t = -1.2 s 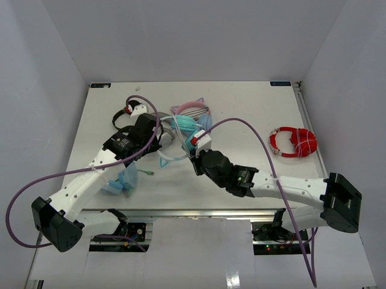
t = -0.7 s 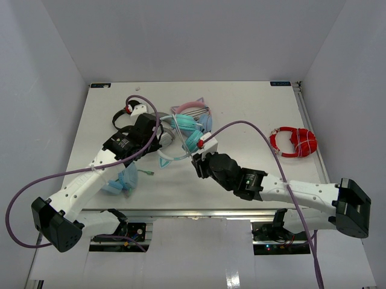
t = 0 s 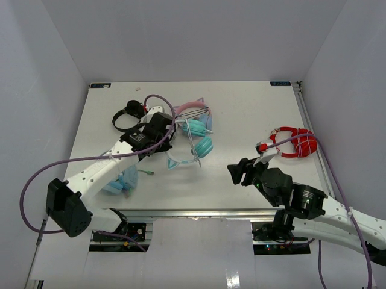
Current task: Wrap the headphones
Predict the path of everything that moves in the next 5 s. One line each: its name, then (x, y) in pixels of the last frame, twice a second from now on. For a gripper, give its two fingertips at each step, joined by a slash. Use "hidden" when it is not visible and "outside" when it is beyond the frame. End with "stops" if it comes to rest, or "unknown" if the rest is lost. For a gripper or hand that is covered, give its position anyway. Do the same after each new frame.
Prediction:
teal and white cat-ear headphones with cable: (189, 143) (208, 152) (225, 152) (233, 152) (238, 149) stops
robot's left gripper: (164, 145)/(166, 144) (187, 150)/(190, 150) (203, 150)/(206, 150) (212, 150)/(214, 150) (216, 148)/(218, 148) (218, 148)/(220, 148) (217, 147)/(222, 147) (209, 146)/(226, 147) (186, 123)/(208, 123) (161, 152)/(179, 155) (164, 156)/(182, 160)
robot's right gripper: (228, 166)/(239, 162) (239, 164)/(252, 163) (243, 164)/(257, 162) (244, 163)/(257, 162) (244, 163)/(258, 162) (245, 164)/(259, 163) (245, 164)/(259, 163) (245, 164)/(259, 163) (235, 161)/(257, 157) (232, 161)/(253, 158) (228, 162)/(249, 158)

